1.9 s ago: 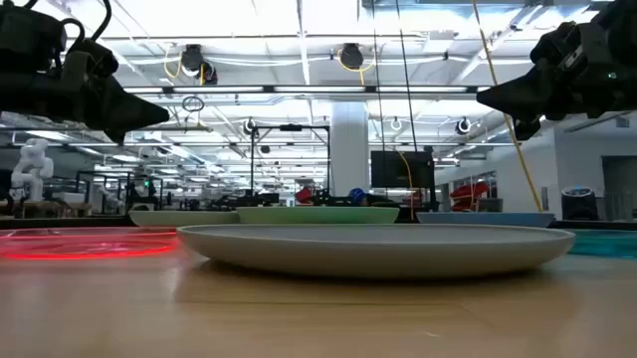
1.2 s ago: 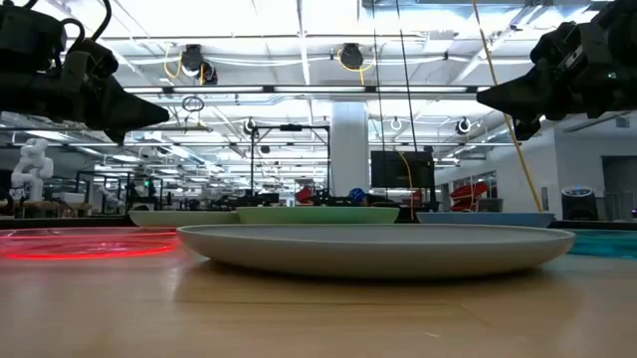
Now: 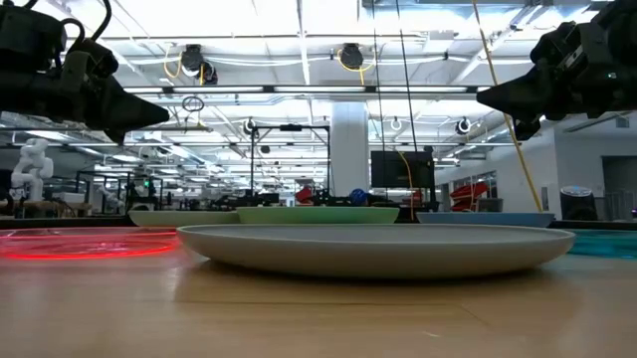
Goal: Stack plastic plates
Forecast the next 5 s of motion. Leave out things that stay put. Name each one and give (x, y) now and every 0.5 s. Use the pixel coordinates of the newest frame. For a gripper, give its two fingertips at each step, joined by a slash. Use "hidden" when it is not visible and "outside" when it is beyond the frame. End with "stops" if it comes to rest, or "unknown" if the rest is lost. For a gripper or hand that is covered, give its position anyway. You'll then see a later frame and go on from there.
robot's left gripper: (167, 117)/(166, 114) (167, 117)/(166, 114) (167, 117)/(166, 114) (167, 117)/(166, 114) (167, 117)/(166, 114) (167, 117)/(166, 114) (167, 117)/(166, 114) (167, 62)/(165, 55) outside (201, 36)/(201, 34) (209, 90)/(210, 90)
robot's right gripper: (478, 105)/(478, 105) (478, 105)/(478, 105) (478, 105)/(478, 105) (478, 105)/(478, 105) (478, 105)/(478, 105) (478, 105)/(478, 105) (478, 105)/(478, 105) (470, 61)/(470, 62) (442, 59)/(442, 59) (430, 89)/(431, 89) (428, 119)/(428, 119)

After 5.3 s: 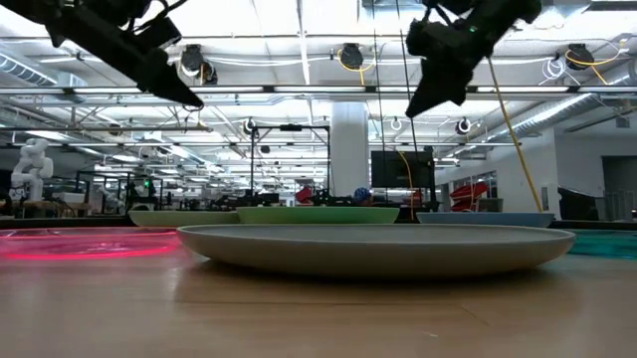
robot's right gripper: (405, 111)/(405, 111) (384, 66)/(384, 66) (352, 92)/(352, 92) (309, 133)/(309, 133) (321, 157)/(321, 157) (346, 162)/(346, 162) (358, 191)/(358, 191) (333, 202)/(336, 197) (334, 216)/(336, 211) (309, 185)/(313, 185) (311, 199)/(316, 197)

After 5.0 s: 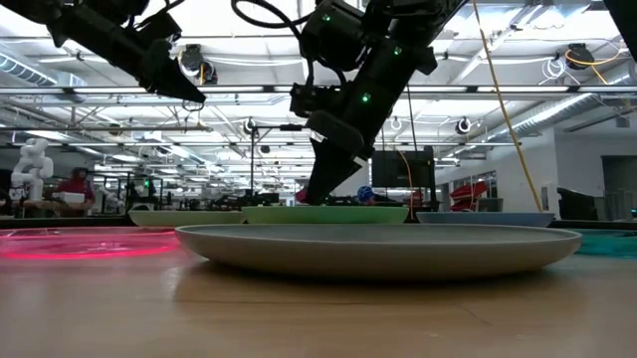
green deep plastic plate: (325, 219) (324, 217) (322, 219) (322, 219) (324, 219) (326, 219) (329, 213) (328, 182) (334, 131) (357, 144) (361, 214)
robot's right gripper: (311, 199)/(316, 197) (316, 221)/(320, 218) (320, 220)/(321, 220) (299, 198)/(302, 198) (296, 208)/(305, 207) (298, 211)/(304, 210) (301, 206)/(301, 206) (302, 155)/(302, 155) (314, 39)/(314, 39) (356, 13)/(356, 15) (353, 25)/(353, 26)

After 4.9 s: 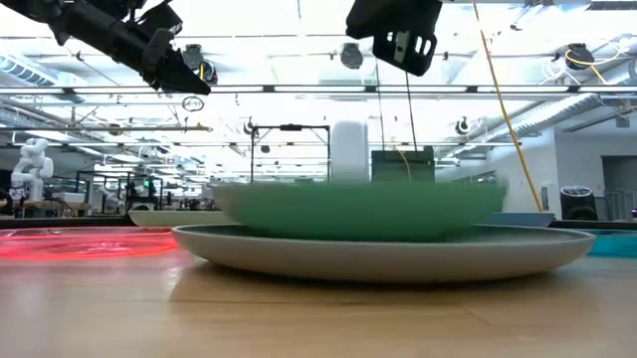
green deep plastic plate: (359, 212) (365, 219) (372, 217) (374, 216) (374, 216) (374, 216) (357, 216) (336, 216) (323, 215) (310, 215) (309, 215)
large grey plastic plate: (384, 253) (384, 253) (384, 253) (384, 253) (384, 253) (384, 253) (363, 248) (338, 241) (324, 235) (310, 229) (309, 228)
robot's left gripper: (209, 92)/(209, 91) (211, 86)/(212, 85) (212, 86)/(212, 85) (210, 89)/(211, 88) (213, 83)/(214, 82) (215, 78)/(216, 77) (216, 75)/(217, 74) (214, 79)/(216, 77) (215, 78)/(216, 77) (214, 82)/(214, 80) (211, 87)/(212, 86)
robot's right gripper: (353, 28)/(353, 32) (337, 43)/(337, 43) (350, 79)/(350, 79) (348, 56)/(348, 56) (353, 52)/(353, 52) (483, 81)/(483, 81) (470, 240)/(470, 240) (400, 236)/(400, 236) (350, 228)/(350, 228) (336, 220)/(336, 220) (355, 209)/(355, 209)

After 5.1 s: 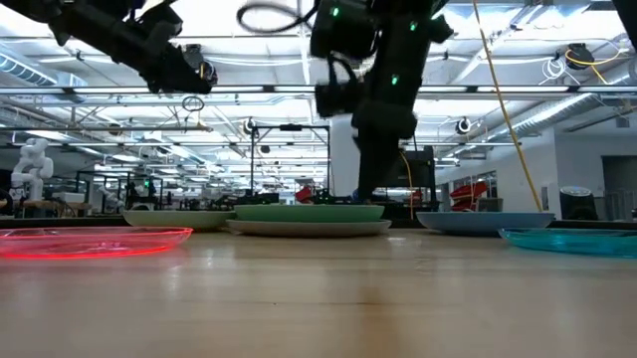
light blue plastic plate: (485, 223) (485, 223) (485, 223) (485, 223) (485, 223) (485, 223) (482, 216) (477, 204) (417, 174) (350, 159) (318, 171)
robot's left gripper: (209, 92)/(209, 90) (204, 119)/(205, 117) (206, 155)/(206, 153) (222, 148)/(222, 149) (227, 138)/(228, 139) (232, 126)/(233, 127) (233, 125)/(234, 126) (230, 131)/(231, 132) stops
robot's right gripper: (363, 194)/(363, 194) (335, 150)/(335, 150) (341, 106)/(341, 106) (367, 146)/(367, 146) (423, 187)/(433, 190) (431, 204)/(442, 204) (439, 231)/(447, 229) (453, 210)/(453, 210) (399, 158)/(399, 158) (334, 136)/(334, 136) (317, 162)/(317, 162)

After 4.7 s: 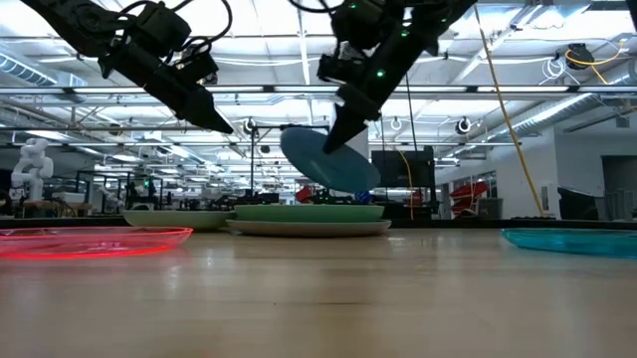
light blue plastic plate: (330, 160) (310, 178) (312, 183) hidden hidden hidden hidden hidden hidden hidden hidden
robot's left gripper: (231, 130)/(232, 131) (230, 130)/(232, 131) (230, 130)/(232, 131) (230, 130)/(232, 131) (223, 141)/(224, 142) (207, 160)/(208, 160) (192, 164)/(191, 163) (159, 164)/(156, 164) (153, 197)/(145, 199) (170, 209)/(160, 212) (168, 220)/(159, 223)
robot's right gripper: (326, 149)/(326, 149) (318, 173)/(318, 173) (318, 175)/(318, 175) (317, 173)/(317, 171) (333, 160)/(333, 160) (349, 130)/(349, 131) (372, 74)/(373, 76) (381, 77)/(382, 78) stops

